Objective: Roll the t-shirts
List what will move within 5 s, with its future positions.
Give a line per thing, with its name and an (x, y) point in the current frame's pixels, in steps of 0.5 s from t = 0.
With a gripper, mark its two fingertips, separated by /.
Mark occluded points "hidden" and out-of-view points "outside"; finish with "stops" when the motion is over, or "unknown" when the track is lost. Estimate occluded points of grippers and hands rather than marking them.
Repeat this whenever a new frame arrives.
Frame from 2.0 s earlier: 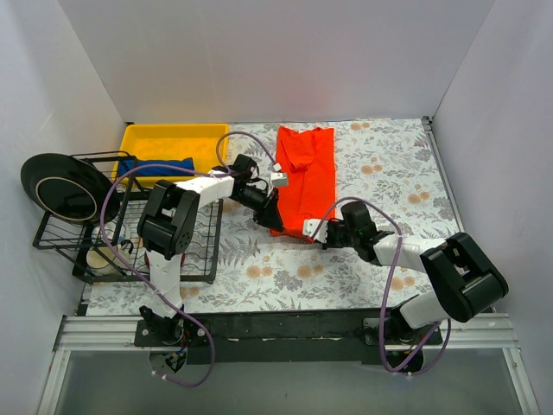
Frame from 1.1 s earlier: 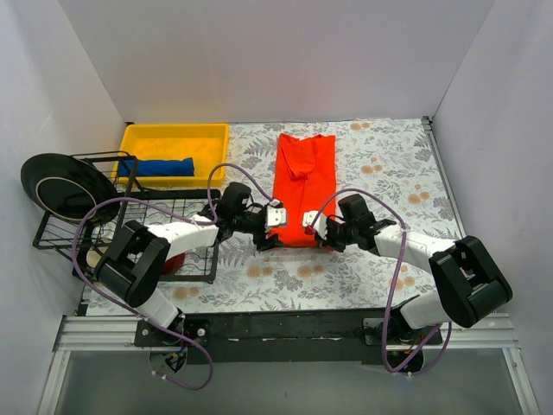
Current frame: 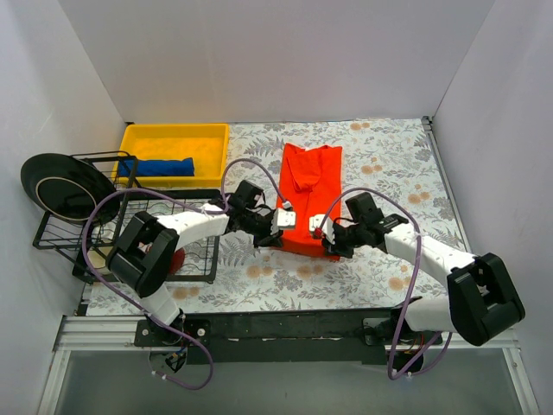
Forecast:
robot's left gripper: (283, 244)/(282, 246) (280, 247)/(280, 249) (277, 242)/(277, 244) (272, 237)/(272, 241) (260, 222)/(264, 234) (286, 228)/(285, 248) (285, 242)/(283, 250) (286, 240)/(286, 243) (291, 244)/(291, 246) (287, 239)/(288, 240) (286, 238)/(286, 240)
robot's right gripper: (324, 253)/(324, 253) (326, 255)/(326, 255) (322, 250)/(322, 250) (321, 248)/(321, 248) (320, 244)/(320, 244) (321, 245)/(321, 245) (320, 239)/(319, 235) (341, 234)/(342, 210) (330, 250)/(331, 220) (323, 257)/(322, 229) (314, 250)/(314, 234)

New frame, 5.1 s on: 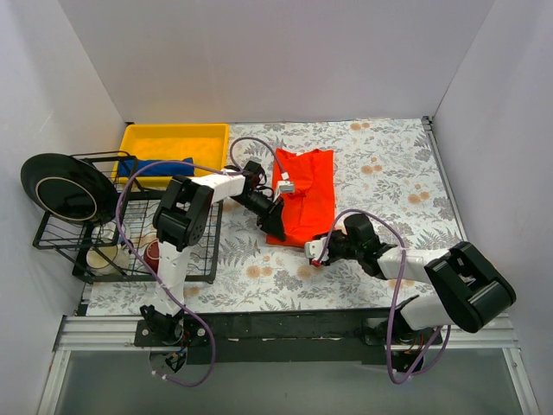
red t-shirt: (303, 199) (303, 199) (303, 201) (304, 202) (306, 210) (307, 214) (305, 214) (305, 214) (306, 214) (307, 214) (310, 212)
robot's left gripper: (285, 237)/(285, 240) (283, 231)/(284, 252) (285, 234)/(285, 251) (283, 242)/(283, 244) (285, 239)/(284, 241) (283, 243)/(283, 244) (281, 239)/(281, 240) (268, 228)/(270, 233) (287, 234)/(284, 253) (290, 245)/(289, 252) (294, 244)/(294, 246)
robot's right gripper: (314, 246)/(314, 236) (315, 242)/(315, 241) (315, 245)/(315, 243) (314, 245)/(315, 243) (322, 247)/(322, 246) (324, 250)/(323, 249) (320, 246)/(320, 245) (320, 243)/(320, 243) (320, 243)/(321, 243) (321, 244)/(321, 244) (340, 218)/(344, 202)

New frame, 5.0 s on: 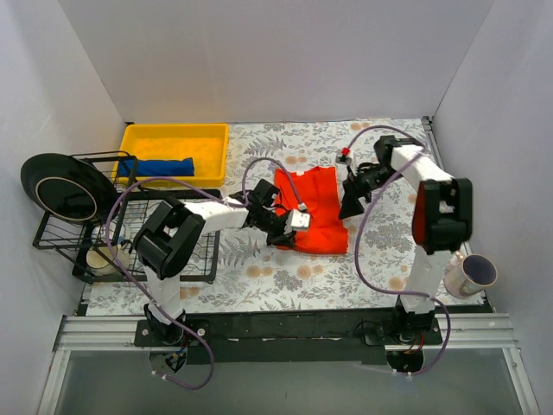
red t-shirt: (310, 212) (308, 210) (306, 208) (302, 206) (298, 206) (298, 207) (298, 209) (299, 209) (302, 215) (305, 225) (303, 223)
robot's left gripper: (295, 246)/(294, 247) (294, 237)/(294, 238) (296, 236)/(296, 237) (292, 236)/(293, 238) (288, 228)/(289, 248) (289, 235)/(290, 240) (285, 238)/(286, 240) (286, 239)/(287, 241) (286, 227)/(287, 229) (284, 238)/(284, 239) (279, 234)/(279, 235)
robot's right gripper: (338, 218)/(341, 204) (334, 259)/(336, 230) (327, 253)/(327, 227) (323, 233)/(323, 231) (322, 227)/(322, 225) (322, 231)/(322, 230) (323, 256)/(324, 229) (320, 252)/(321, 228) (322, 238)/(322, 237) (324, 253)/(323, 252) (319, 251)/(319, 250)

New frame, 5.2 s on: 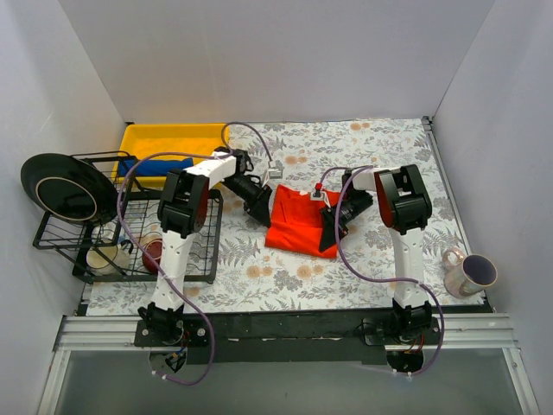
robot's left gripper: (269, 224)/(271, 226) (285, 225)/(284, 240) (289, 236)/(286, 253) (291, 241)/(287, 254) (292, 238)/(289, 248) (289, 236)/(288, 242) (290, 237)/(290, 241) (289, 237)/(289, 240) (282, 237)/(282, 246) (286, 237)/(285, 256) (284, 239)/(284, 242)
robot's right gripper: (319, 250)/(319, 250) (320, 250)/(320, 250) (320, 250)/(321, 250) (323, 242)/(324, 243) (345, 230)/(351, 203) (330, 249)/(332, 220) (327, 259)/(324, 238) (323, 249)/(321, 240) (316, 234)/(316, 233) (316, 239)/(316, 238) (316, 241)/(316, 238)

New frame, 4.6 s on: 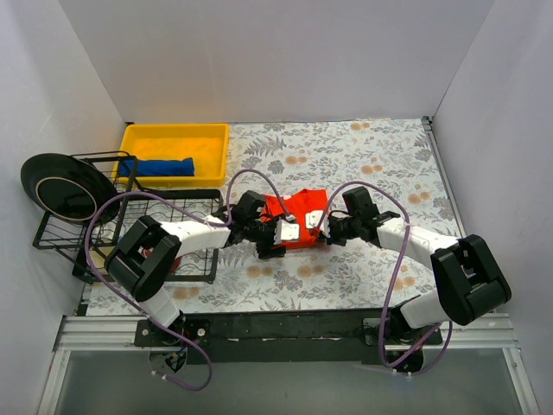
red t-shirt: (296, 220) (297, 220) (298, 221) (298, 221) (299, 221) (306, 227) (304, 226) (305, 228) (304, 229) (301, 226) (301, 224)
robot's left gripper: (286, 237)/(285, 256) (284, 240)/(284, 243) (288, 240)/(288, 242) (286, 240)/(286, 242) (284, 224)/(284, 229) (282, 223)/(282, 232) (283, 234)/(283, 244) (282, 238)/(282, 239) (281, 237)/(281, 238) (273, 231)/(274, 233) (283, 220)/(282, 236)
robot's right gripper: (316, 239)/(316, 238) (317, 250)/(316, 230) (319, 257)/(318, 229) (313, 249)/(311, 225) (313, 232)/(313, 230) (320, 242)/(320, 240) (318, 237)/(318, 236) (319, 240)/(319, 238) (320, 243)/(320, 242) (313, 236)/(313, 235) (313, 235)/(313, 235)

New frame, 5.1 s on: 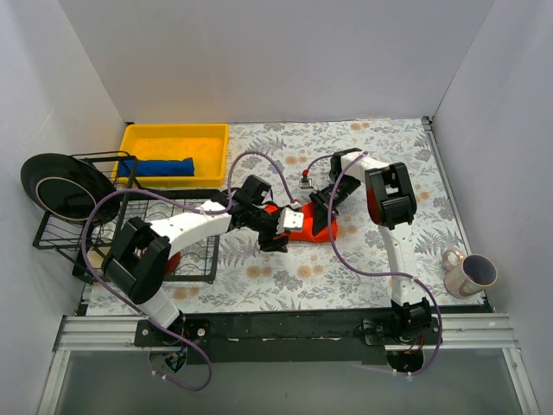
red t-shirt: (301, 223) (302, 222) (305, 221) (309, 221) (303, 232) (299, 233) (297, 234) (293, 237) (297, 237) (298, 235) (298, 233)
robot's left gripper: (290, 233)/(287, 250) (293, 228)/(291, 245) (291, 227)/(290, 234) (295, 231)/(294, 233) (293, 242)/(293, 243) (291, 241)/(291, 241) (290, 240)/(290, 240) (280, 233)/(280, 248) (281, 231)/(279, 250) (279, 234)/(278, 237) (277, 239)/(277, 241)
robot's right gripper: (313, 234)/(313, 234) (313, 235)/(313, 235) (313, 235)/(313, 235) (323, 218)/(328, 216) (337, 242)/(345, 217) (322, 247)/(321, 218) (319, 248)/(315, 223) (315, 237)/(314, 234) (314, 237)/(314, 233) (315, 236)/(315, 232) (317, 242)/(317, 239)

